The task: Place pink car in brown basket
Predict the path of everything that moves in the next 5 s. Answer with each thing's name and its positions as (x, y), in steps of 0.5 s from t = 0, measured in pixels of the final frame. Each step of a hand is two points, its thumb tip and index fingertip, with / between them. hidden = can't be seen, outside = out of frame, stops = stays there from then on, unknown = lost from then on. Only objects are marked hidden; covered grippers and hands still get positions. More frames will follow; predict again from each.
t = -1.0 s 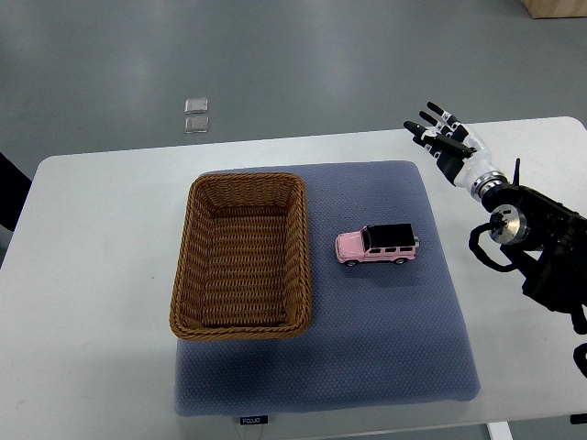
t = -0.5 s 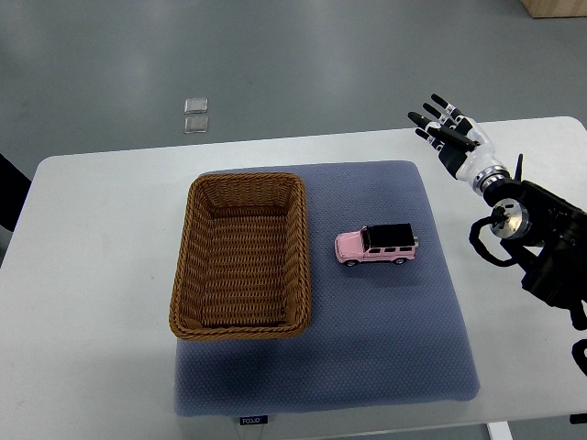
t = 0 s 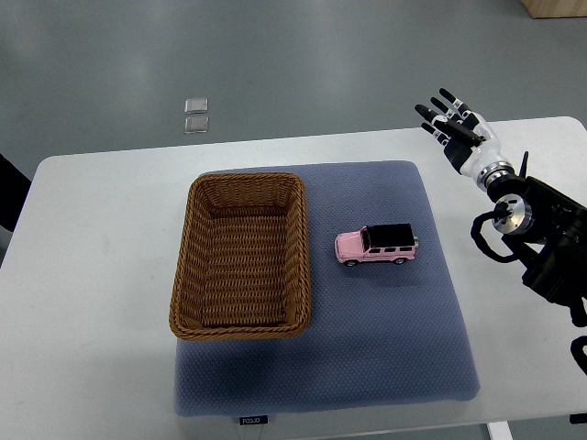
pink toy car with black roof: (376, 245) (376, 245) (376, 245) (376, 245) (376, 245) (376, 245) (375, 245) (374, 230) (372, 206) (365, 173) (291, 198)
black and white robot hand: (417, 108)/(441, 91) (408, 104)/(432, 82) (389, 137)/(379, 88) (394, 197)/(356, 147) (404, 250)/(358, 210) (400, 260)/(360, 218) (399, 260)/(363, 220) (398, 246)/(366, 206) (397, 223)/(368, 181) (390, 190)/(363, 145) (319, 213)/(287, 169)

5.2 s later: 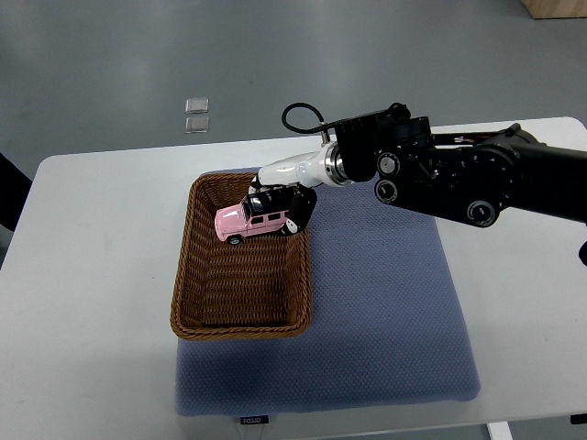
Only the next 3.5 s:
pink toy car with black roof: (257, 216) (250, 250) (243, 261) stops
black and white robot hand: (286, 230)/(251, 188) (278, 264)/(245, 223) (283, 250)/(242, 213) (305, 186)/(276, 136) (364, 107)/(363, 61) (438, 83)/(457, 64) (468, 89)/(483, 86) (432, 114)/(449, 105)

